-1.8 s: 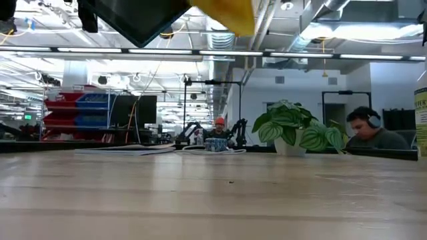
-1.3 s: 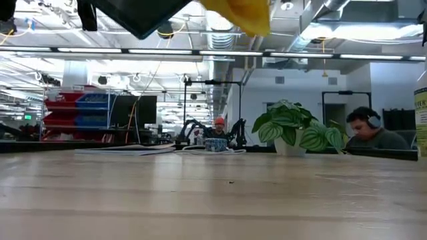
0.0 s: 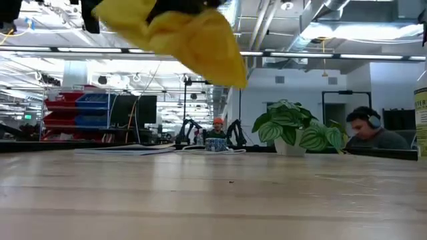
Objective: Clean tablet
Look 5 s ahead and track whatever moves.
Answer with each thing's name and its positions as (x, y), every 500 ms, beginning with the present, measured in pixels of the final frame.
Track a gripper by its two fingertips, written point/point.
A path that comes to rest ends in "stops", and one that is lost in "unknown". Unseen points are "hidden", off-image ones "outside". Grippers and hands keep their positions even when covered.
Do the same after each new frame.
teal tablet: hidden (129, 9) (127, 14) (149, 41) (177, 78) (195, 128) (185, 164) (182, 164) (168, 164) (167, 164) (173, 163)
yellow cloth: (175, 35) (213, 116) (202, 145) (196, 149) (196, 152) (202, 164) (207, 173) (205, 173) (197, 171) stops
left gripper: outside outside outside outside (169, 64)/(167, 52) (183, 104)/(185, 78) (137, 91)/(138, 41) (77, 161)/(109, 157) (109, 157)/(127, 148) (105, 121)/(117, 90) (79, 133)/(94, 103)
right gripper: (147, 23)/(152, 25) (185, 107)/(190, 107) (178, 136)/(185, 134) (223, 83)/(225, 73) (272, 28)/(270, 9) (294, 61)/(288, 28) (350, 165)/(348, 118) (301, 130)/(319, 174) (251, 126)/(272, 158) (250, 137)/(272, 162) (249, 142)/(271, 168)

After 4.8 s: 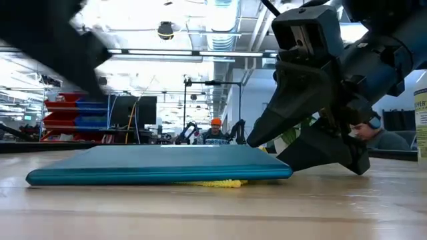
teal tablet: (167, 164) (183, 162) (217, 133) (220, 100) (223, 68) (226, 63) (223, 57) (218, 47) (201, 38) (175, 24) (172, 16)
yellow cloth: (197, 171) (200, 170) (195, 169) (203, 168) (212, 167) stops
left gripper: (102, 99)/(110, 55) (45, 184)/(69, 175) (70, 184)/(92, 176) (120, 119)/(131, 116) (169, 53)/(171, 56) (164, 44)/(165, 47) (183, 44)/(178, 52) (194, 75)/(189, 73) (190, 74)/(186, 71) (181, 51)/(178, 50) (185, 39)/(181, 40)
right gripper: (249, 144)/(272, 164) (250, 140)/(268, 173) (244, 134)/(257, 151) (250, 99)/(262, 111) (256, 64)/(267, 71) (271, 53)/(280, 61) (273, 47)/(282, 55) (266, 40)/(276, 47) (280, 34)/(274, 22) outside outside

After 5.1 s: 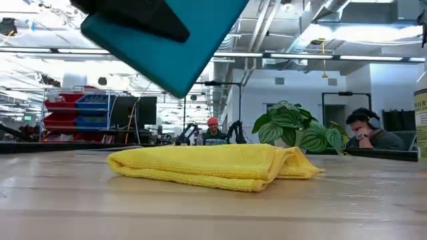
teal tablet: (172, 15) (180, 12) (184, 13) (187, 14) (190, 16) (191, 17) (192, 17) (192, 17) (192, 17) (189, 30) (196, 49)
left gripper: (186, 38)/(183, 39) (198, 29)/(194, 31) (200, 32)/(196, 33) (202, 34)/(198, 36) (204, 37)/(200, 38) (204, 37)/(200, 39) (204, 38)/(200, 39) (205, 39)/(201, 40) (205, 39)/(201, 40) (203, 51)/(199, 52) (213, 71)/(208, 72)

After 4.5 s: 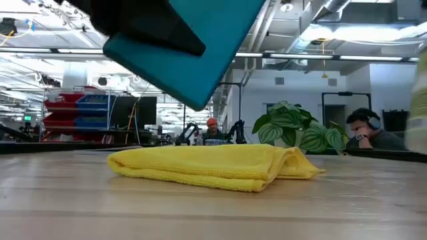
teal tablet: (189, 30) (196, 49) (203, 69) (207, 81) (207, 82) (208, 82) (221, 91) (235, 99) (241, 97) (246, 96) (256, 91)
yellow cloth: (213, 167) (213, 167) (215, 167) (216, 167) (217, 168) (220, 169) (228, 166) (236, 163) (241, 162) (244, 162) (247, 163)
left gripper: (203, 51)/(199, 52) (213, 71)/(208, 72) (223, 94)/(218, 94) (229, 110)/(224, 110) (229, 110)/(224, 110) (231, 110)/(226, 110) (244, 116)/(239, 116) (254, 121)/(249, 121) (259, 122)/(255, 122) (263, 121)/(259, 121) (273, 113)/(268, 113)

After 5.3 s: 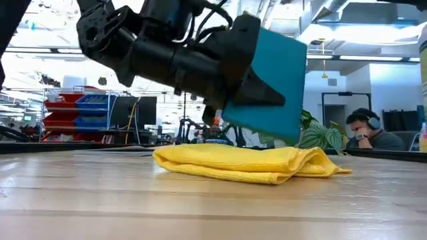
teal tablet: (266, 84) (270, 72) (303, 28) (315, 18) (315, 17) (313, 12) (307, 14) (300, 30) (276, 63) (240, 84) (202, 88)
yellow cloth: (248, 163) (248, 163) (248, 163) (248, 163) (248, 163) (248, 163) (248, 163) (248, 163) (248, 163) (229, 162) (198, 159)
left gripper: (284, 101)/(279, 101) (287, 89)/(283, 89) (321, 47)/(316, 49) (333, 33)/(329, 35) (333, 32)/(329, 35) (331, 29)/(326, 31) (320, 29)/(316, 31) (306, 53)/(301, 54) (276, 94)/(272, 92) (239, 115)/(236, 113) (204, 119)/(202, 117)

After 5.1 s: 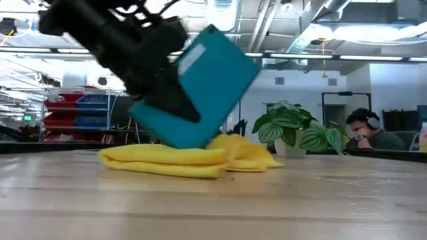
teal tablet: (194, 89) (167, 53) (128, 68) (112, 73) (96, 78) (113, 32) (143, 19) (141, 19) (142, 18) (147, 15) (150, 17)
yellow cloth: (191, 158) (163, 159) (163, 159) (183, 142) (202, 125) (230, 5) (197, 5) (193, 10) (187, 9) (210, 0) (207, 5)
left gripper: (197, 119)/(195, 117) (172, 75)/(169, 74) (136, 90)/(135, 88) (118, 94)/(120, 92) (101, 98)/(104, 96) (123, 53)/(124, 51) (162, 28)/(160, 21) (161, 24)/(159, 18) (162, 25)/(160, 18) (161, 27)/(159, 21) (164, 29)/(161, 23)
right gripper: outside outside (173, 68)/(196, 83) (179, 82)/(195, 91) (185, 96)/(194, 100) outside outside (177, 4)/(181, 5) (170, 2)/(175, 3) outside outside

